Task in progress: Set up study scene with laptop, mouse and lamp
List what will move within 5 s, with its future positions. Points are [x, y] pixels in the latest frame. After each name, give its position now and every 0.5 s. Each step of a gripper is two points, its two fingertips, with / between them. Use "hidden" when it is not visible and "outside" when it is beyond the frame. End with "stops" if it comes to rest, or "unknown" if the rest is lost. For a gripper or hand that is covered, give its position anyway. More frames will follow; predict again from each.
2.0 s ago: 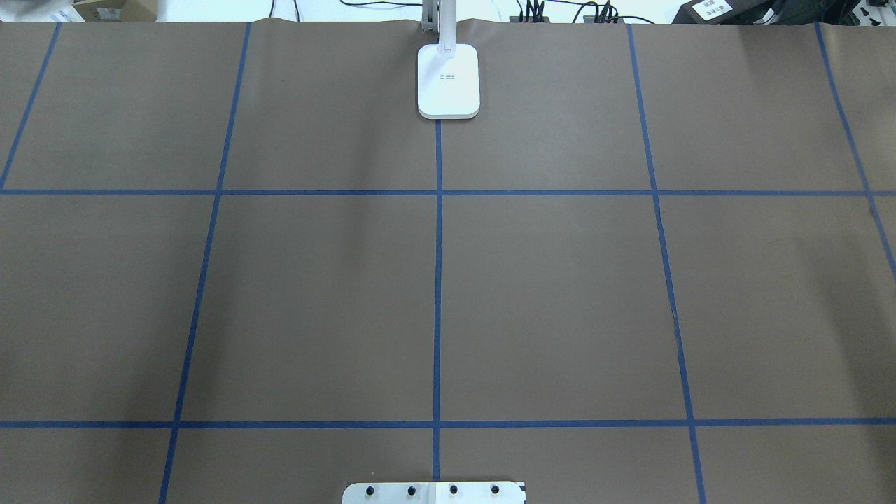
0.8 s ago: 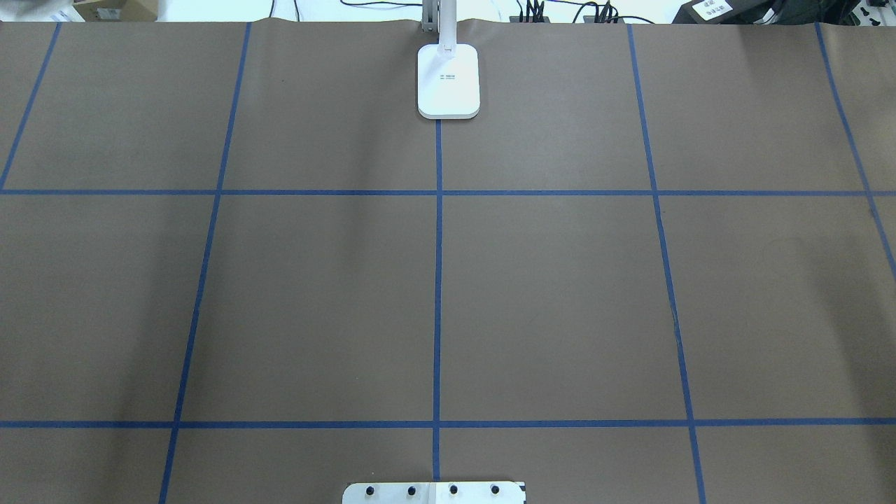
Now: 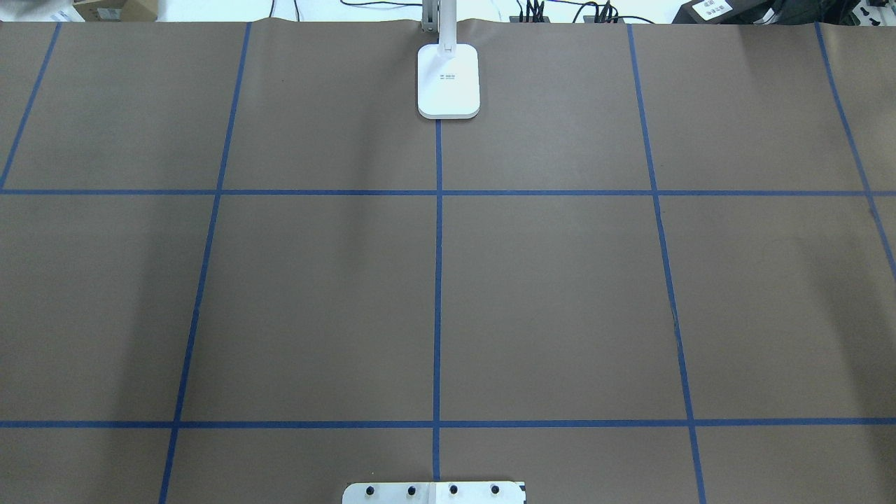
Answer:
open grey laptop: hidden hidden hidden hidden hidden hidden hidden hidden [22, 310] [81, 204] [161, 148]

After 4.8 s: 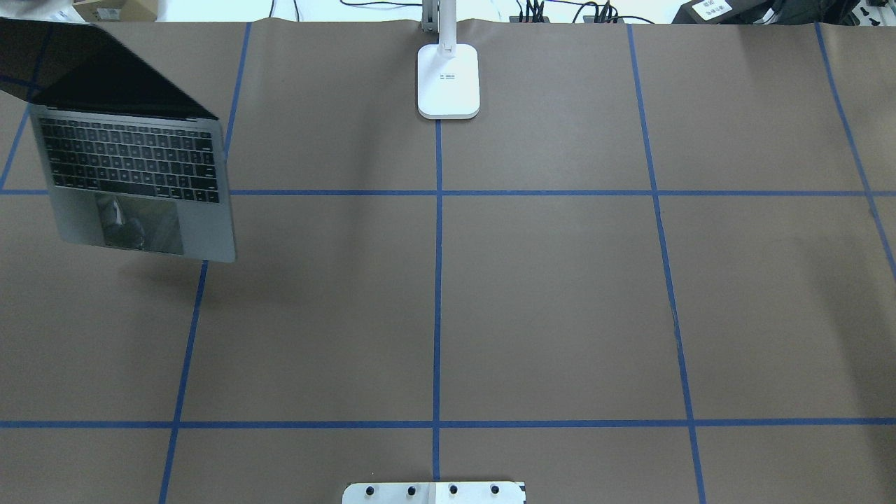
open grey laptop: [115, 144] [222, 153] [299, 159] [320, 162] [342, 165] [350, 170] stops
left gripper: outside outside [209, 84]/[213, 71] [252, 91]/[255, 78] [296, 98]/[298, 84] [311, 103]/[313, 91] [310, 102]/[320, 56] [206, 102]/[233, 40] [56, 116]/[103, 58] outside outside

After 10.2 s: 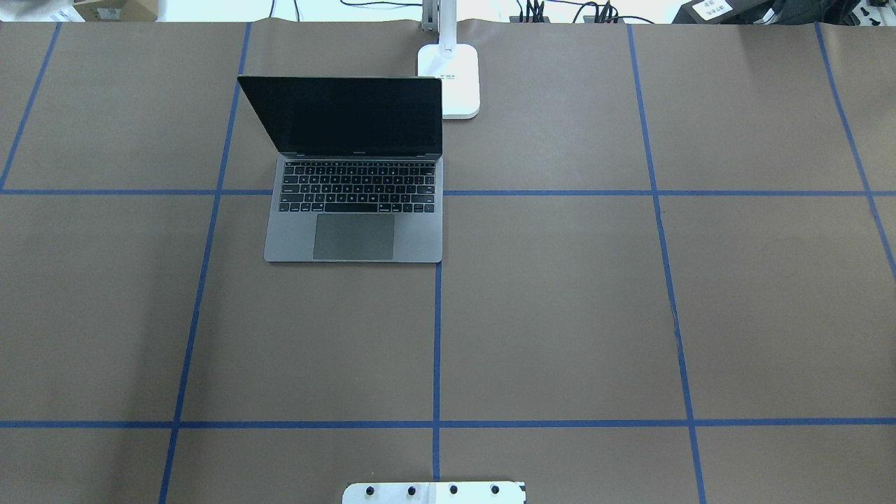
black mouse pad: hidden hidden hidden hidden [832, 288] [738, 248] [641, 241] [575, 237] [530, 227] [533, 222] [521, 213]
right gripper: outside outside outside outside [876, 260]/[874, 253] [760, 218]/[756, 211] [662, 211]/[657, 203] [586, 208]/[582, 199] [551, 198]/[545, 189] [542, 191]/[538, 181] [526, 184]/[522, 175]

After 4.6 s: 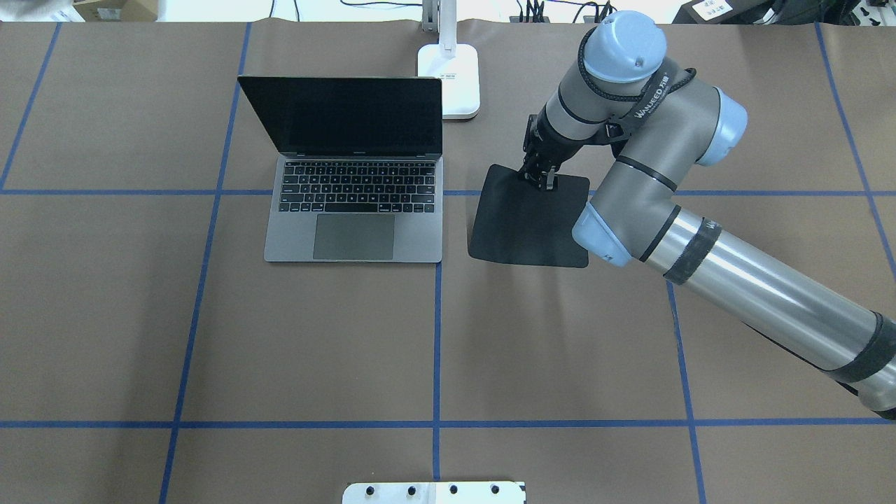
black mouse pad: [529, 217] [518, 211] [511, 207] stops
right gripper: [535, 186]/[531, 176] [522, 184]/[519, 174] [516, 184]/[511, 166] [523, 188]/[513, 150] [542, 191]/[524, 135] [671, 189]/[631, 147] [862, 211]/[807, 189] [895, 255]/[872, 218] [895, 264]/[879, 227] stops

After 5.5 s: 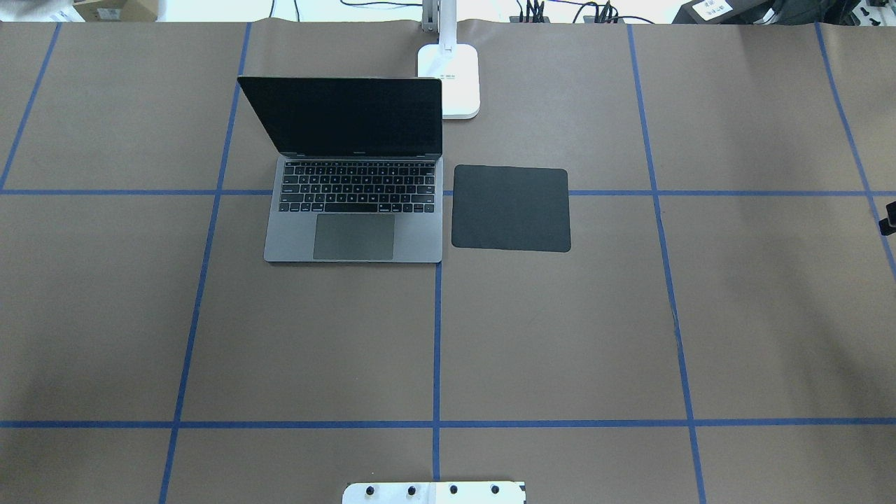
white computer mouse: hidden hidden hidden hidden hidden hidden hidden hidden [95, 420] [228, 357] [308, 319]
left gripper: outside outside outside outside outside outside outside outside [76, 420]/[119, 430] [209, 357]/[252, 363] [286, 319]/[333, 323]

